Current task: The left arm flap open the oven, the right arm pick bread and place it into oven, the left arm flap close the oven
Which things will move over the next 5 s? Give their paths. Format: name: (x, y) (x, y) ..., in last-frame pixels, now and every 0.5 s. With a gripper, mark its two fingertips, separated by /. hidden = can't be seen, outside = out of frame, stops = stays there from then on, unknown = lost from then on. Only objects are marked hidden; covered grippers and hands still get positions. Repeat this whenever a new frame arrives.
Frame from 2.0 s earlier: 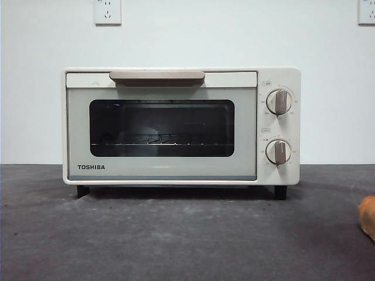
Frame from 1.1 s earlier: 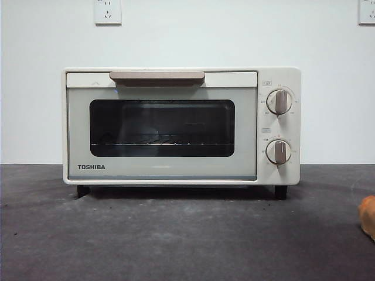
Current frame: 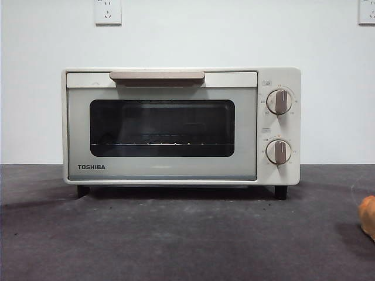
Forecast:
golden bread loaf: (369, 218) (369, 218) (369, 218) (369, 218) (369, 218) (369, 218) (369, 218) (369, 218) (366, 195) (364, 106) (370, 34)
left gripper: outside outside outside outside outside outside outside outside outside (60, 26)/(64, 24) (121, 37)/(125, 34)
right gripper: outside outside outside outside (367, 41)/(374, 39) (367, 140)/(374, 137) (363, 196)/(374, 193) (369, 224)/(374, 219) (372, 201)/(374, 196) (367, 137)/(374, 135) outside

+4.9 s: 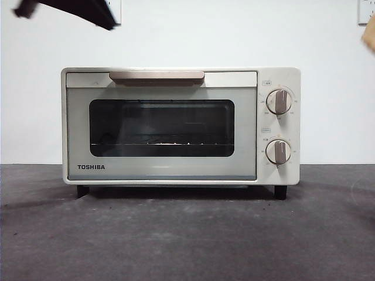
golden bread loaf: (370, 34) hidden hidden hidden hidden hidden hidden hidden hidden (330, 7) (246, 75)
oven door with glass window: (162, 125) (162, 125) (162, 125) (162, 125) (160, 125) (158, 127) (155, 138) (152, 158) (150, 201) stops
left gripper: (111, 29)/(115, 26) (145, 57)/(149, 54) (148, 70)/(152, 67) (145, 72)/(149, 70) (147, 77)/(151, 75) (148, 89)/(153, 87) (137, 115)/(142, 113) (128, 151)/(134, 148) (119, 126)/(125, 122) outside outside

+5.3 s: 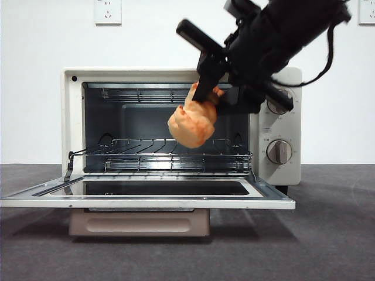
golden bread loaf: (195, 116) (197, 124) (197, 131) (196, 135) (196, 135) (196, 135) (196, 135) (197, 131) stops
oven door with glass window: (150, 201) (150, 201) (150, 201) (150, 201) (150, 201) (150, 201) (150, 201) (152, 167) (157, 135) (161, 125) (161, 125)
left gripper: outside outside outside outside (21, 132)/(27, 128) (1, 176)/(3, 173) (4, 221)/(6, 217) (28, 183)/(29, 180) (57, 122)/(57, 119) (73, 60)/(74, 57) (66, 26)/(67, 22)
right gripper: (196, 101)/(216, 110) (192, 108)/(220, 128) (194, 68)/(235, 100) (257, 21)/(291, 48) (352, 0)/(360, 6) outside outside outside outside outside outside

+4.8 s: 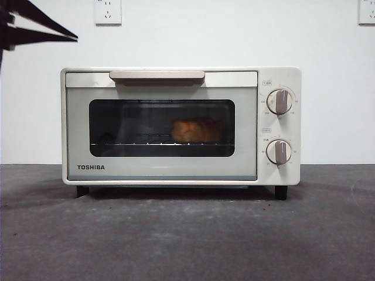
left gripper: (77, 41)/(77, 37) (53, 8)/(54, 4) outside outside outside outside outside outside outside outside outside

